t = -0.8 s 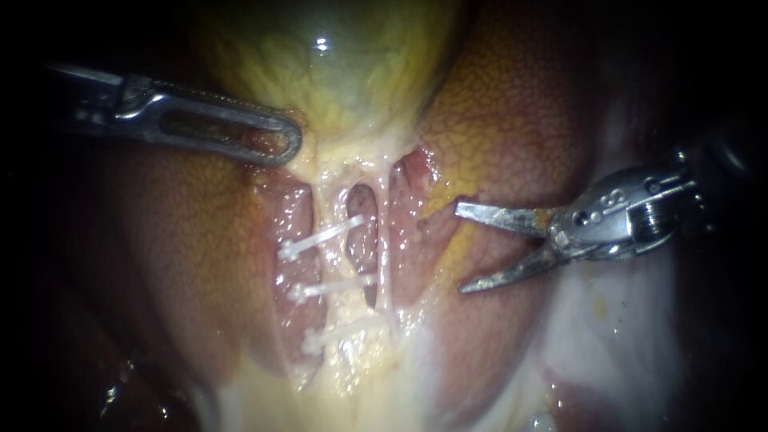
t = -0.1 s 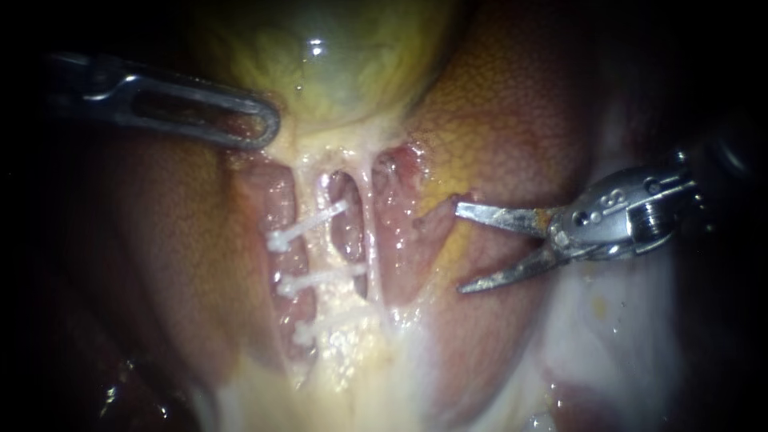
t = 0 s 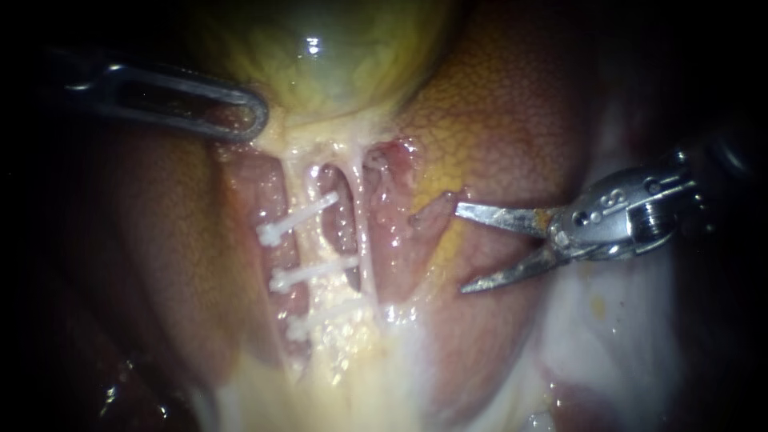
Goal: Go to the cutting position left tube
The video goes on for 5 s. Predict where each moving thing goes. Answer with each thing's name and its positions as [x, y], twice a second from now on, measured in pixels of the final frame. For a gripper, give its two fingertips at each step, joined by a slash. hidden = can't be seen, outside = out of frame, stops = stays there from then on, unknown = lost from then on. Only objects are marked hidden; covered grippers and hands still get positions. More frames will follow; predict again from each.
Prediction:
green gallbladder: [318, 54] [308, 41] [308, 44] stops
pale duct with three white clips: [318, 247] [299, 230] [299, 235] [301, 239] [301, 240] [302, 240] [302, 240] [298, 241] [296, 241] [293, 242] [286, 242]
left gripper: [266, 113]/[264, 120] [234, 85]/[232, 92] [236, 96]/[234, 103] [240, 102]/[238, 109] stops
right gripper: [457, 208]/[461, 289] [456, 209]/[460, 290] [427, 217]/[434, 299] [374, 220]/[385, 298] [336, 217]/[344, 290] [317, 211]/[325, 280] [308, 217]/[301, 282] [280, 224]/[271, 291] [227, 227]/[241, 287] [191, 230]/[220, 287] [167, 228]/[198, 288]

